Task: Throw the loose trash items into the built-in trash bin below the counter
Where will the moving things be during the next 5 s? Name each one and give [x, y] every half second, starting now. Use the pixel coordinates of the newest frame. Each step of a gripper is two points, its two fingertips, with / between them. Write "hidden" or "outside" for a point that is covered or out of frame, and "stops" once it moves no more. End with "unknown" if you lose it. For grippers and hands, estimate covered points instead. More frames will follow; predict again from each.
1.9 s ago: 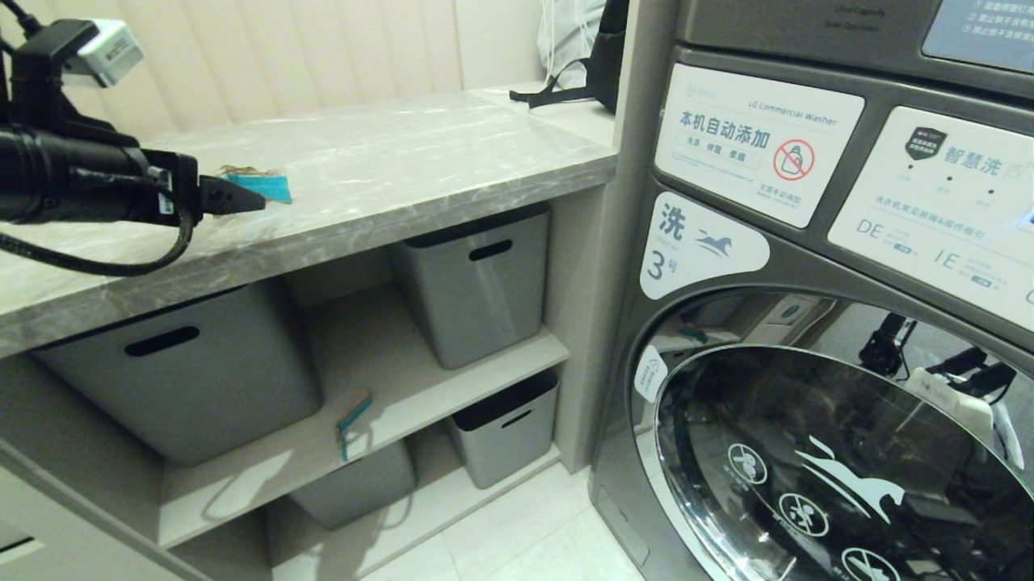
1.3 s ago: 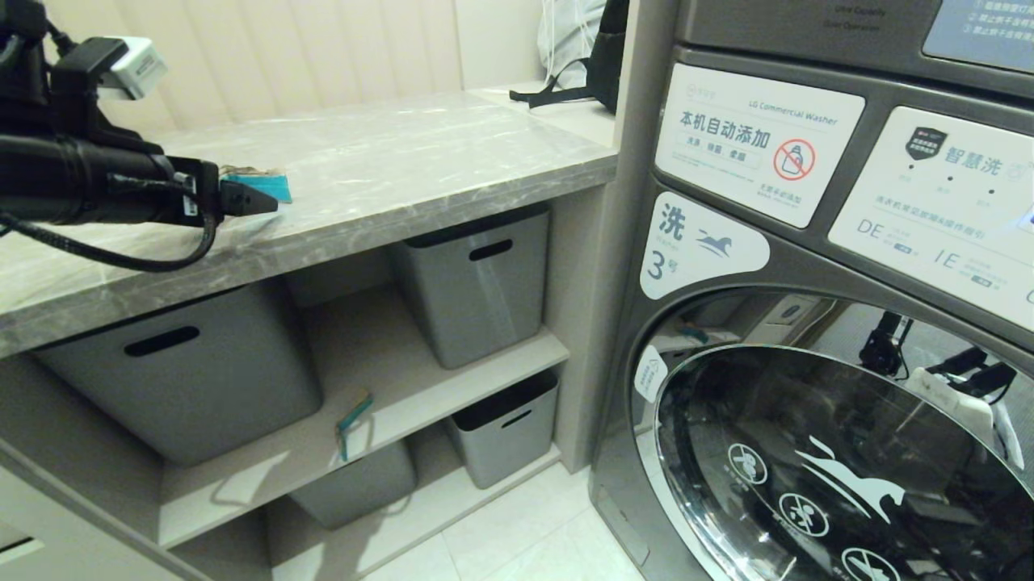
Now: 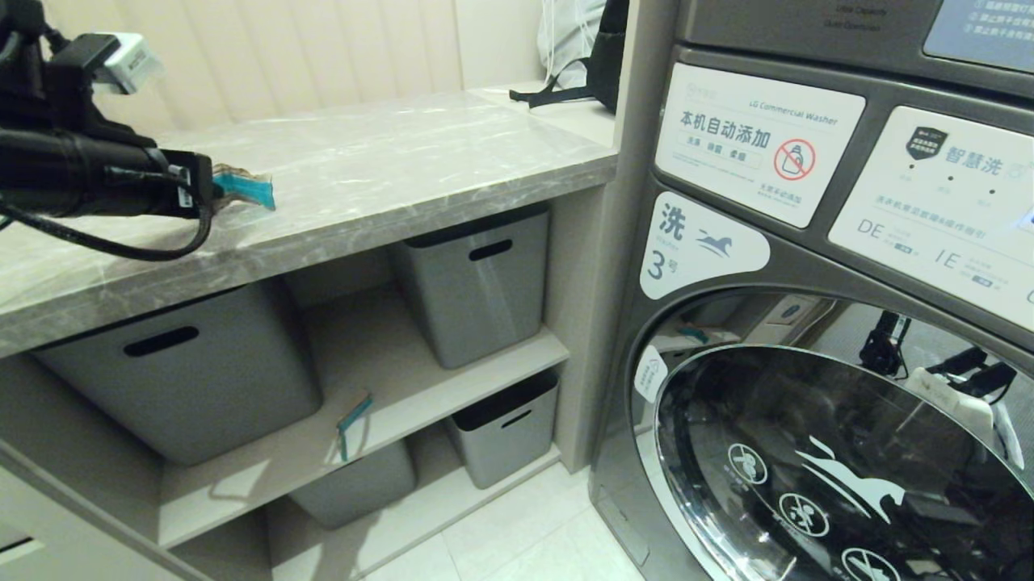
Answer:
crumpled teal and brown cardboard scrap: [229, 189] [100, 202] [82, 352] [92, 536] hidden hidden hidden hidden hidden hidden hidden
bent teal and brown cardboard strip: [351, 421] [351, 421] [351, 421] [351, 421] [351, 421] [351, 421] [351, 421] [354, 420] [449, 400] [554, 387] [609, 386]
trash bin flap with blue label: [8, 534] [8, 534] [8, 534] [8, 534] [8, 534] [8, 534] [8, 534] [10, 531] [81, 434] [197, 345] [288, 311]
robot's left gripper: [242, 188]/[245, 188] [133, 173]/[137, 174] [47, 418]/[51, 420] outside outside outside stops

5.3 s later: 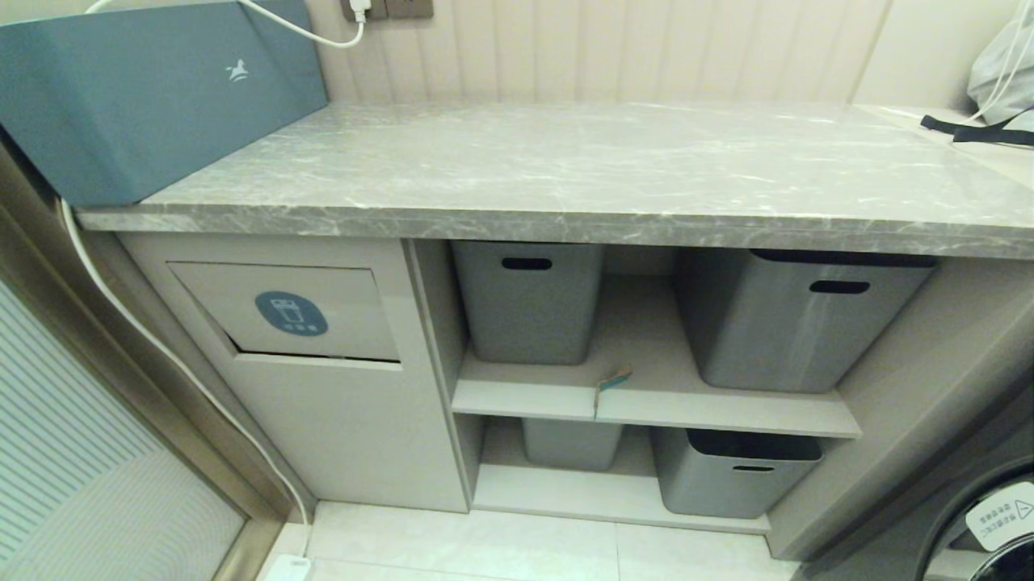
crumpled teal and brown cardboard scrap: hidden hidden [32, 531] [108, 418] [171, 391] [217, 380] [255, 365] [282, 350] [302, 340] [309, 334] [311, 330]
robot's left gripper: outside outside [16, 536]/[22, 536] [125, 420]/[129, 420] [176, 391]/[179, 391] [228, 383]/[231, 383] [265, 369]/[267, 369] [289, 351]/[291, 351] [308, 339]/[310, 339] [315, 332]/[317, 333] [318, 328]/[320, 328]

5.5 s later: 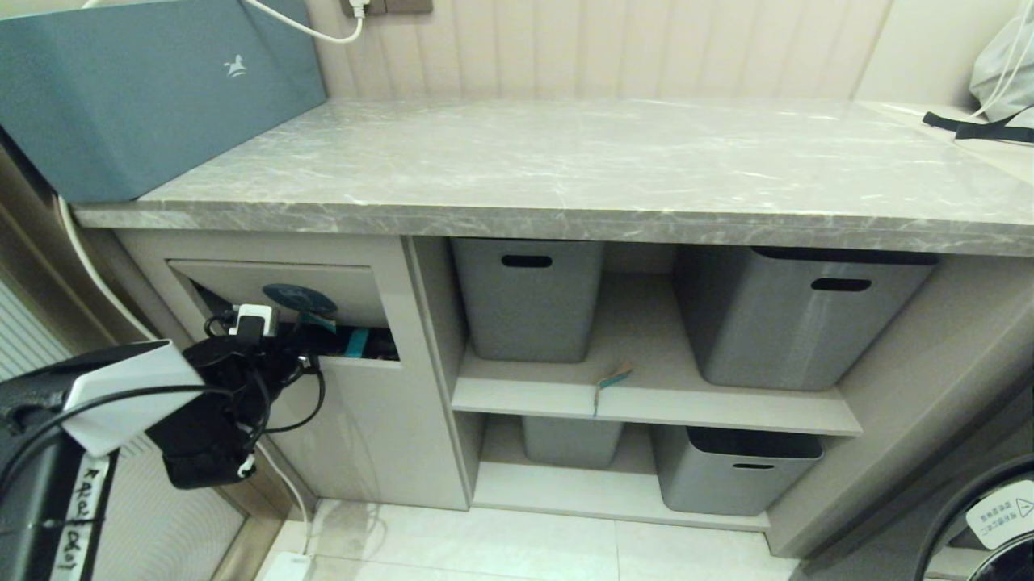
robot's left gripper: [320, 324]/[322, 324] [319, 322]/[331, 324] [305, 320]/[345, 326] [295, 319]/[347, 328] [297, 319]/[335, 326] [305, 322]/[307, 322] [285, 325]/[288, 325] [268, 348]/[270, 349] [271, 390]/[273, 391] [233, 431]/[236, 432] [167, 508]/[170, 509]

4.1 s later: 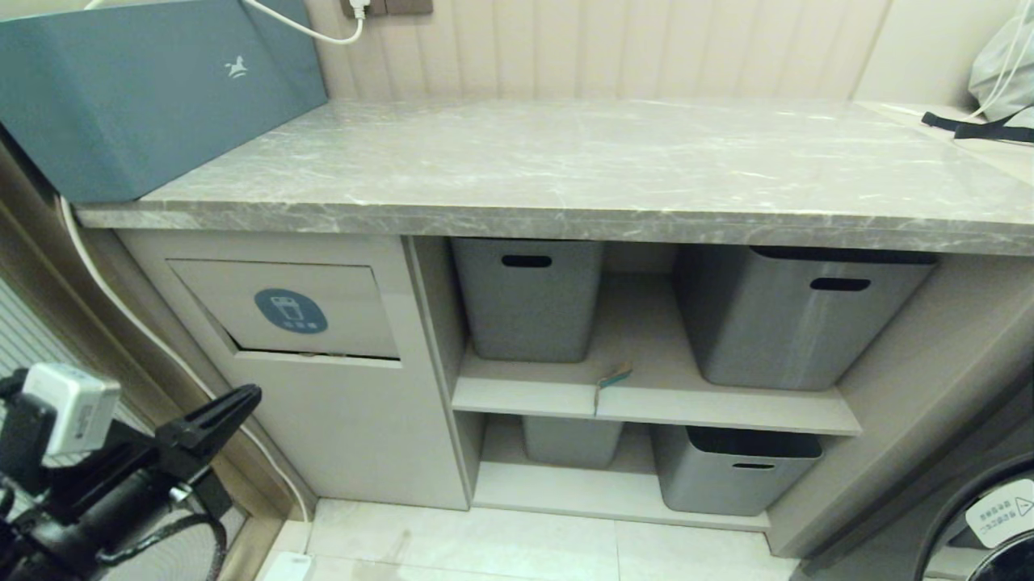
bent teal and brown cardboard strip: [609, 386] [609, 386] [609, 386] [609, 386] [609, 386] [609, 386] [609, 386] [609, 386] [602, 387] [536, 399] [482, 410]
trash bin flap with blue label: [289, 308] [289, 308] [289, 308] [289, 308] [289, 308] [289, 308] [289, 308] [289, 308] [284, 317] [192, 379] [115, 431]
robot's left gripper: [269, 391]/[272, 393] [225, 441]/[228, 443] [157, 523]/[161, 524] outside outside stops

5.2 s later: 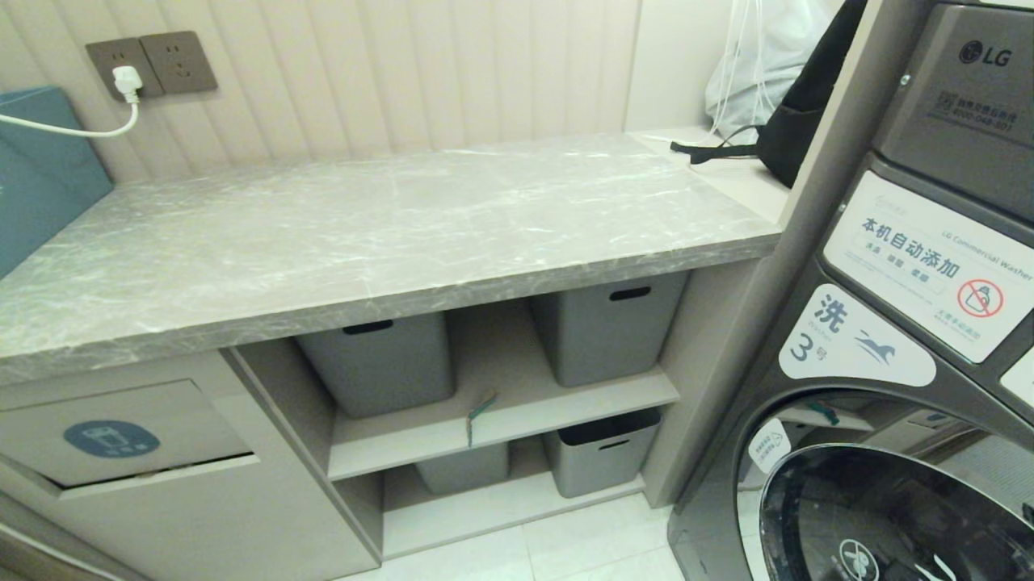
bent teal and brown cardboard strip: [478, 412] [476, 394] [472, 371] [471, 367] stops
trash bin flap with blue label: [110, 436] [83, 410] [58, 376] [52, 369] [46, 362] stops
robot's left gripper: outside outside outside outside [232, 426]/[234, 427] [397, 400]/[408, 407] [452, 395]/[489, 416] [453, 389]/[502, 411] [450, 377]/[503, 396] [448, 371]/[501, 389] [457, 369]/[494, 381]

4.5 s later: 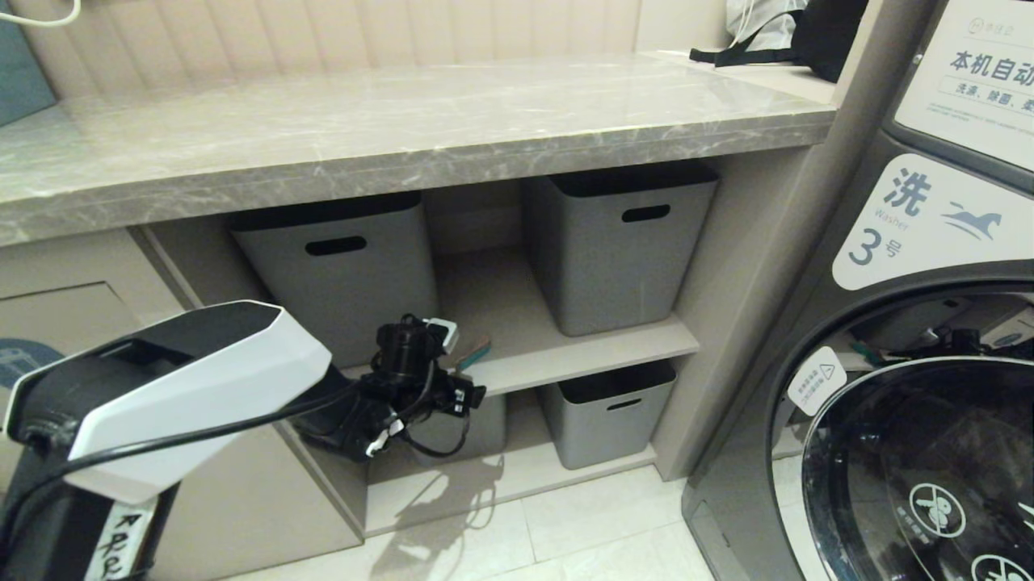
bent teal and brown cardboard strip: [470, 361] [471, 360] [472, 359] [467, 355] [416, 359] [313, 442] [230, 473] [155, 487] [59, 473] [53, 439] [46, 404]
robot's left gripper: [448, 371]/[501, 389] [458, 369]/[493, 380] [475, 374]/[477, 375] [463, 373]/[465, 374] [406, 380]/[408, 381] [292, 464]/[295, 465] [205, 527]/[207, 528] [141, 536]/[144, 537] [25, 526]/[30, 526] outside [11, 438]/[16, 437]

